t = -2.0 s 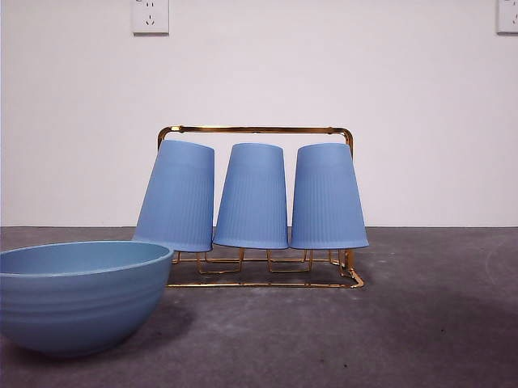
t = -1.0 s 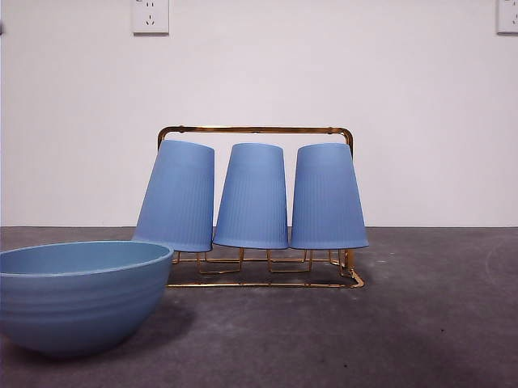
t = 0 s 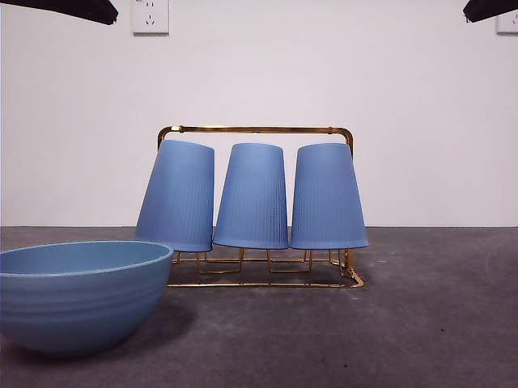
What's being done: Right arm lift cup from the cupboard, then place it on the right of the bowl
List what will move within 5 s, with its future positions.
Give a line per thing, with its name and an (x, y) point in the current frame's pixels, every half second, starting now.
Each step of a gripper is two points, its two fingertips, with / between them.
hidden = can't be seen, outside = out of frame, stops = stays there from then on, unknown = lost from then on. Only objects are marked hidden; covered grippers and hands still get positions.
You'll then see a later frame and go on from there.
blue ribbed cup: (328, 198) (328, 198) (328, 198) (328, 198) (328, 198) (328, 198) (328, 198) (335, 168) (357, 103) (376, 109) (315, 152)
left gripper: (112, 23)/(118, 14) (105, 39)/(124, 5) (96, 59)/(134, 0) (92, 58)/(132, 0) (78, 49)/(118, 0) (72, 46)/(112, 0) (69, 48)/(110, 0) (69, 50)/(110, 0) (72, 60)/(114, 0) (97, 103)/(137, 4) (164, 155)/(196, 22)
right gripper: (464, 11)/(469, 20) (458, 7)/(475, 29) (434, 4)/(479, 53) (378, 21)/(436, 73) (308, 87)/(372, 110) (291, 147)/(355, 154) (291, 168)/(350, 168) (307, 138)/(357, 137) (334, 67)/(390, 69) (365, 57)/(429, 76) (330, 82)/(383, 147)

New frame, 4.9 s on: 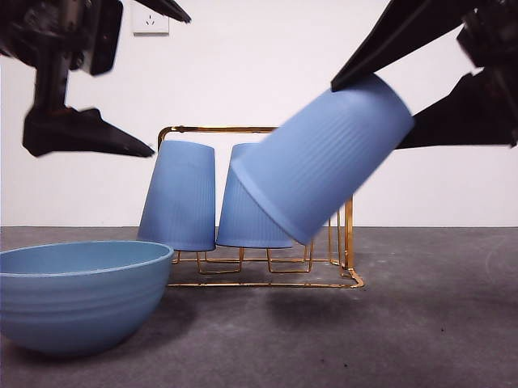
blue ribbed cup: (321, 158) (293, 130) (246, 146) (222, 138) (216, 124) (214, 140) (225, 175) (249, 200) (265, 234) (271, 252) (273, 256)
left gripper: (154, 153)/(190, 20) (202, 164)/(220, 29) (209, 159)/(226, 24) (214, 122)/(225, 65) (219, 83)/(226, 70) (226, 100)/(233, 89) (248, 141)/(255, 132) (279, 179)/(287, 177) (297, 224)/(307, 230) (289, 220)/(348, 228) (264, 126)/(358, 108)
right gripper: (332, 86)/(390, 148) (323, 63)/(355, 145) (278, 79)/(314, 164) (259, 79)/(289, 165) (258, 66)/(284, 158) (280, 77)/(314, 174) (325, 103)/(370, 192) outside outside outside outside

